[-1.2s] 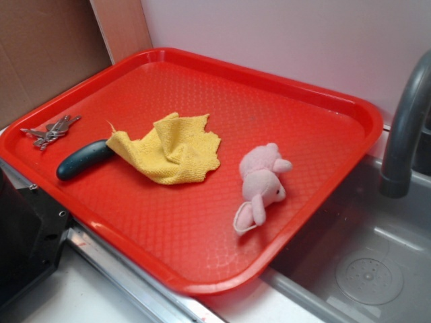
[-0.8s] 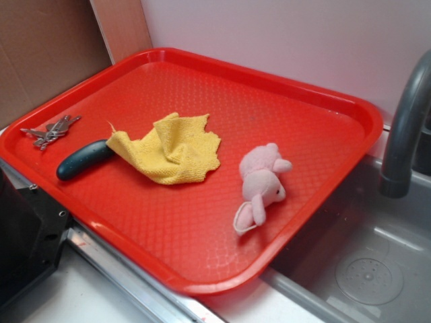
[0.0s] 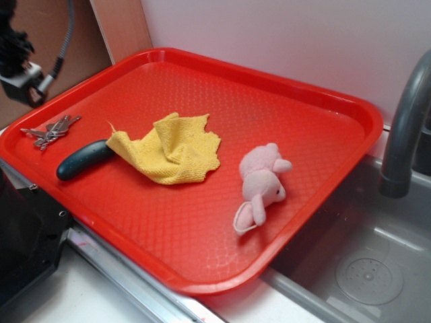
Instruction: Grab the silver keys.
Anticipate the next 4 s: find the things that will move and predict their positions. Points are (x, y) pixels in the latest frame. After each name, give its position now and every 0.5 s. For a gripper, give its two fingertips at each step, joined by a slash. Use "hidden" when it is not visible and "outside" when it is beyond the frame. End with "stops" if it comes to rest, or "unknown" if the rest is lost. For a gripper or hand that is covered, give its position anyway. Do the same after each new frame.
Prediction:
silver keys: (51, 132) (51, 132) (51, 132) (51, 132) (51, 132) (51, 132) (55, 125) (65, 108) (74, 90)
dark green toy cucumber: (85, 158) (85, 158) (80, 154) (74, 156) (71, 156) stops
robot's right gripper: outside/(35, 98) (47, 113)/(80, 138) (46, 123)/(79, 142) (23, 133)/(53, 151) (26, 125)/(53, 144) (48, 114)/(71, 130) (36, 128)/(56, 142) (46, 132)/(55, 138) (57, 97)/(63, 101)

